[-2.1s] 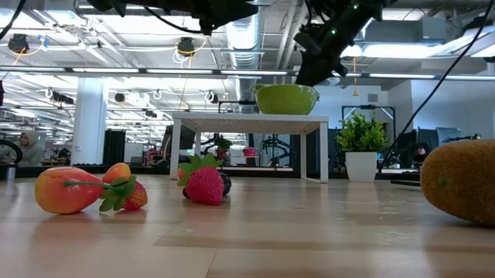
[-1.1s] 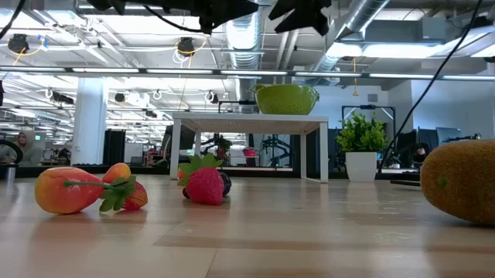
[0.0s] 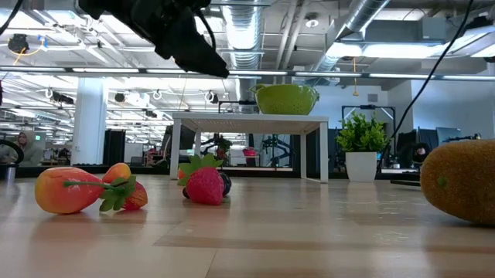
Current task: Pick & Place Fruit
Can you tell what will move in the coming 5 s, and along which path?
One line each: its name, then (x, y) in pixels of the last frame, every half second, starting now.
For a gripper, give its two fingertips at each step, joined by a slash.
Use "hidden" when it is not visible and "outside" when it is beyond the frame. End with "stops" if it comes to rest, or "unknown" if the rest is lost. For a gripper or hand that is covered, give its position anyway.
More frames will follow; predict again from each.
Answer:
robot's left gripper: (227, 76)/(224, 69) (221, 142)/(212, 147) (223, 169)/(212, 178) (226, 179)/(214, 187) (225, 180)/(216, 187) (243, 151)/(236, 157) (244, 18)/(243, 20) outside outside outside outside
robot's right gripper: outside outside/(308, 3) outside/(307, 4) outside/(307, 5) outside/(307, 5) outside/(307, 5) outside outside outside outside outside

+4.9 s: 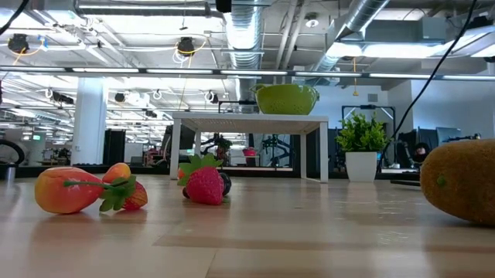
robot's right gripper: outside outside outside outside (273, 39)/(278, 43) (291, 66)/(296, 69) (284, 92)/(289, 94) (282, 88)/(288, 90) (281, 66)/(292, 73) outside outside

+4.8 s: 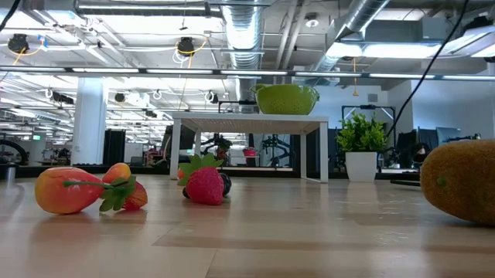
orange-red strawberry: (117, 176) (117, 176) (117, 176) (117, 176) (117, 176) (118, 176) (121, 176) (139, 150) (191, 46) (228, 10) (261, 11)
robot's left gripper: outside outside (194, 65)/(193, 57) (136, 144)/(132, 141) (127, 157)/(126, 159) (102, 181)/(98, 187) (100, 191)/(100, 192) (117, 168)/(117, 168) (194, 37)/(194, 37) (245, 22)/(245, 22) (265, 27)/(265, 27)
robot's right gripper: outside outside (289, 0)/(292, 9) (288, 2)/(291, 13) outside/(290, 10) outside/(287, 8) outside/(282, 7) outside/(282, 7) outside/(275, 6) (290, 5)/(295, 11) (322, 36)/(326, 37)

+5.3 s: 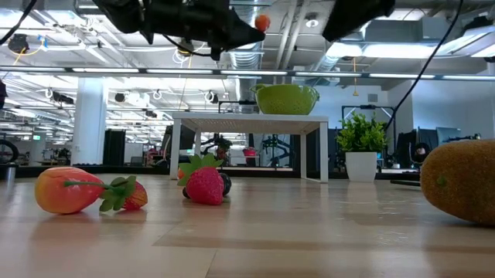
orange-red strawberry: (262, 23) (258, 36) (268, 67) hidden hidden hidden hidden hidden hidden hidden hidden
robot's left gripper: (264, 38)/(264, 38) (259, 50)/(259, 50) (266, 80)/(266, 80) (266, 79)/(267, 78) (261, 50)/(267, 45) (253, 41)/(251, 32) (221, 101)/(218, 99) (207, 155)/(202, 159) (212, 168)/(210, 175) (217, 153)/(216, 157) (209, 137)/(207, 141)
robot's right gripper: (323, 38)/(327, 42) outside outside outside outside outside stops

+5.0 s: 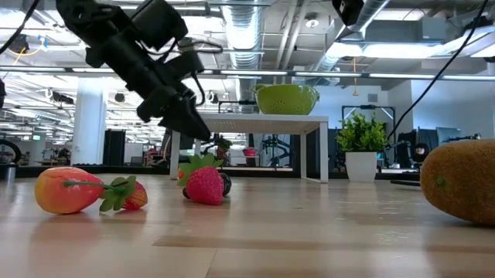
dark red strawberry: hidden (177, 174) (166, 173) (162, 175) (162, 175) (162, 175) (163, 175) (166, 174) (175, 163) (217, 107) (259, 51)
robot's left gripper: (209, 137)/(207, 141) (199, 175)/(194, 181) (202, 164)/(198, 169) (177, 156)/(170, 159) (166, 160)/(165, 158) (166, 159)/(171, 157) (160, 172)/(166, 171) (167, 177)/(174, 176) (168, 176)/(175, 175) (229, 126)/(235, 117) (269, 43)/(274, 33)
robot's right gripper: outside outside outside outside (284, 4)/(284, 20) stops

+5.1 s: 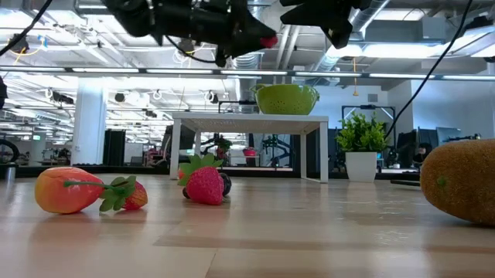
dark red strawberry: (268, 39) (256, 68) (265, 76) (265, 83) hidden hidden hidden hidden hidden hidden hidden
robot's left gripper: (270, 44)/(275, 36) (257, 70)/(263, 67) (265, 76)/(270, 74) (264, 61)/(273, 56) (253, 9)/outside (291, 18)/(297, 11) (290, 61)/(292, 56) (216, 83)/(215, 80) (200, 140)/(194, 149) (198, 157)/(187, 170) (196, 161)/(188, 171)
robot's right gripper: (281, 6)/(282, 21) (281, 6)/(282, 21) (281, 4)/(281, 20) (281, 4)/(281, 20) (281, 4)/(281, 20) (278, 1)/(279, 17) (278, 1)/(279, 17) (275, 2)/(276, 18) (274, 3)/(275, 19) (271, 11)/(273, 25) (271, 11)/(273, 25)

